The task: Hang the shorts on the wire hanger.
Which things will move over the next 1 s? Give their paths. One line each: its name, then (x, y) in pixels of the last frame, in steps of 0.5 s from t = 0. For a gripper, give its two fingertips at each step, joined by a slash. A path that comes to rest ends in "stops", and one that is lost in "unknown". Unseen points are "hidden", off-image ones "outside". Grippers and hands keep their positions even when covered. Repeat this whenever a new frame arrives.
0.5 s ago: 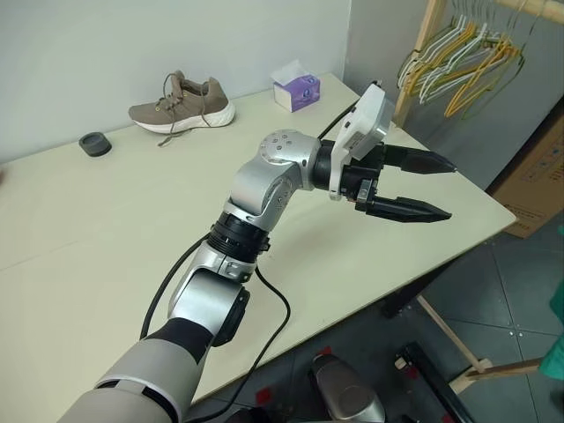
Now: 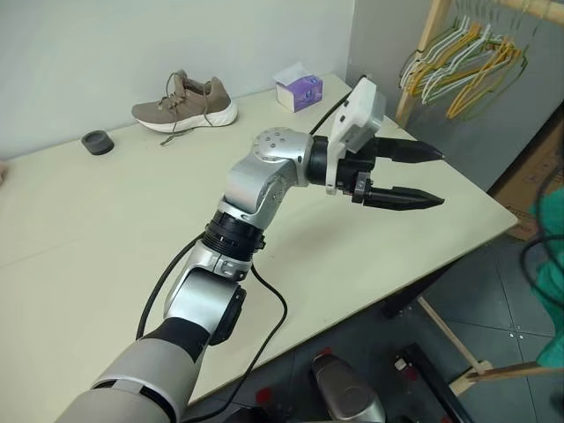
left gripper: (445, 157)/(445, 201) (424, 138)/(430, 182) (205, 182)/(238, 191)
right gripper: outside (445, 183)/(493, 157) (364, 207)/(397, 184)

